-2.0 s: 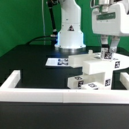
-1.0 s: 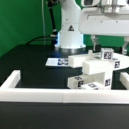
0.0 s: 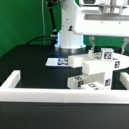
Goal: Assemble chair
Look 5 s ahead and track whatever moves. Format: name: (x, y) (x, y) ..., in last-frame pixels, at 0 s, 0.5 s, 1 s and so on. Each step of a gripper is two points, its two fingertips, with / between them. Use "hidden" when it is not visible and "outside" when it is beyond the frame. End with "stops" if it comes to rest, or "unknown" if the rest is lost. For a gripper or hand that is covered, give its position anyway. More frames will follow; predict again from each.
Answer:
white chair assembly: (101, 70) (101, 70) (102, 70) (102, 70) (103, 70) (104, 70) (104, 70) stops
white tagged cube nut: (107, 54) (107, 55) (107, 55) (107, 55) (108, 55) (109, 55) (110, 55) stops
gripper: (96, 52)/(119, 53) (102, 52)/(112, 53) (103, 52)/(113, 53) (104, 52)/(112, 53) (106, 52)/(112, 53) (109, 52)/(111, 53) (108, 51)/(114, 54) (105, 51)/(123, 54) (102, 52)/(125, 54) (100, 52)/(124, 53) (107, 52)/(117, 53)

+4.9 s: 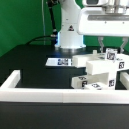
white tagged cube nut: (111, 55) (111, 55) (111, 55) (111, 55) (112, 55) (113, 55) (113, 55) (113, 55) (113, 55) (112, 55) (111, 55)
gripper: (104, 52)/(119, 53) (107, 52)/(117, 53) (107, 52)/(116, 53) (108, 52)/(115, 53) (111, 52)/(114, 53) (113, 52)/(114, 53) (112, 52)/(116, 55) (106, 52)/(122, 55) (102, 52)/(124, 54) (100, 52)/(123, 54) (106, 53)/(116, 54)

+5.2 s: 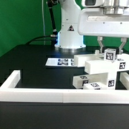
white chair assembly: (105, 70) (106, 70) (107, 70) stops
gripper: (106, 53)/(116, 54) (107, 52)/(115, 54) (108, 52)/(115, 53) (110, 52)/(114, 53) (108, 52)/(117, 54) (104, 52)/(122, 55) (101, 53)/(124, 55) (99, 53)/(123, 55) (105, 54)/(116, 54) (105, 54)/(116, 55) (104, 53)/(117, 54)

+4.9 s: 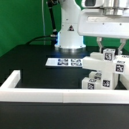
gripper: (105, 53)/(116, 54) (102, 43)/(125, 44) (102, 39)/(124, 39) (104, 40)/(123, 39) (103, 41)/(121, 41) (96, 46)/(114, 46) (93, 49)/(110, 49) (98, 52)/(115, 53) (96, 54)/(113, 55) (94, 62)/(110, 64) (94, 66)/(110, 68)

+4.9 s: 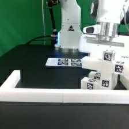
white tagged cube nut: (101, 68) (101, 68) (101, 68) hidden (99, 49) (99, 48) (99, 43) (101, 35) (104, 32) (111, 34) (112, 35)
gripper: (94, 65)/(111, 67) (95, 66)/(109, 69) (97, 67)/(105, 68) (96, 61)/(103, 62) (95, 52)/(102, 52) (95, 48)/(103, 49) (95, 39)/(103, 39) (95, 38)/(104, 38) (99, 31)/(108, 31) (108, 34)/(117, 34) (107, 34)/(116, 35)

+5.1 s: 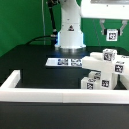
white tagged cube nut: (112, 35) (112, 35) (113, 39) (114, 43) (116, 45) (116, 46) (116, 46) (116, 48) (117, 49) stops
gripper: (107, 34)/(116, 35) (107, 35)/(116, 35) (107, 38)/(116, 39) (109, 42)/(118, 43) (112, 44)/(121, 45) (111, 45)/(121, 46) (111, 45)/(120, 46) (110, 47)/(120, 48) (112, 48)/(122, 49) (112, 48)/(122, 49) (108, 47)/(126, 49)

